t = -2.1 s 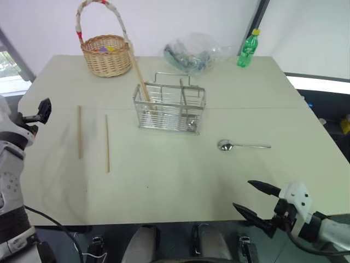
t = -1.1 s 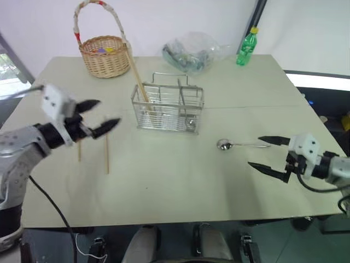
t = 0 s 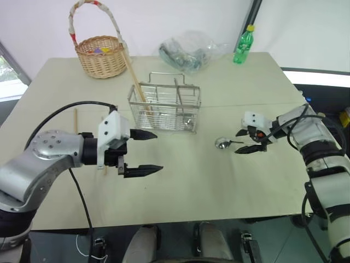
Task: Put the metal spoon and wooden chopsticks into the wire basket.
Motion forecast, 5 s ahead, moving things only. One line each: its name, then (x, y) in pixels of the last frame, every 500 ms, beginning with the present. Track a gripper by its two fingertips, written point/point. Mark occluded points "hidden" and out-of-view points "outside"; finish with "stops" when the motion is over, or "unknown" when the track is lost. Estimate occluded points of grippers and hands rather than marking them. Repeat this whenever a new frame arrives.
metal spoon: (240, 144) (240, 143) (219, 102) (185, 72) (180, 101) (180, 102) (185, 102) stops
wooden chopstick: (76, 135) (76, 135) (74, 135) (75, 135) (73, 135) (73, 135) (77, 132) (78, 132) (78, 132) (69, 83) (99, 37)
left gripper: (158, 136)/(164, 167) (158, 128)/(165, 159) (152, 112)/(161, 141) (150, 103)/(159, 132) (131, 93)/(145, 118) (50, 55)/(78, 60) (55, 105)/(77, 108) (66, 116)/(87, 119) (73, 123)/(80, 124) (65, 78)/(70, 78) (90, 19)/(96, 18)
right gripper: (235, 136)/(234, 152) (235, 141)/(235, 144) (216, 101)/(216, 105) (186, 66)/(183, 70) (198, 77)/(188, 88) (214, 100)/(213, 120) (207, 119)/(206, 140) (206, 126)/(203, 147) (211, 122)/(207, 142) (215, 120)/(210, 140) (216, 119)/(211, 138)

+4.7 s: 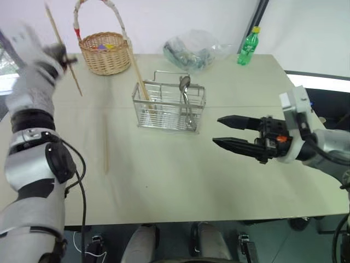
wooden chopstick: (64, 50) (122, 27) (141, 55) (143, 78) stops
wooden chopstick: (106, 144) (106, 143) hidden hidden hidden (108, 142) (108, 143) (108, 140) (92, 101) (73, 33) (103, 52)
left gripper: (59, 47)/(64, 46) (111, 0)/(117, 0) (127, 32)/(140, 32) (133, 50)/(156, 51) (100, 73)/(123, 74) (88, 97)/(110, 100) (102, 118)/(118, 121) (105, 121)/(111, 122) (83, 82)/(88, 82) (49, 3)/(55, 4) (84, 20)/(98, 21)
right gripper: (217, 120)/(212, 139) (216, 118)/(210, 137) (219, 116)/(212, 134) (222, 113)/(214, 129) (217, 112)/(210, 129) (214, 114)/(207, 130) (213, 119)/(207, 135) (212, 122)/(206, 140) (213, 118)/(207, 136) (214, 113)/(208, 132) (213, 109)/(207, 128)

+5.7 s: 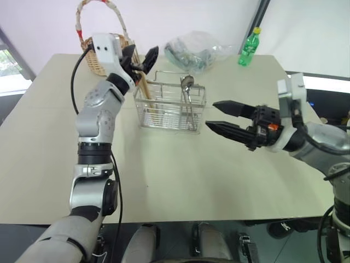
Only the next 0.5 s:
left gripper: (135, 44)/(158, 46) (110, 13)/(138, 16)

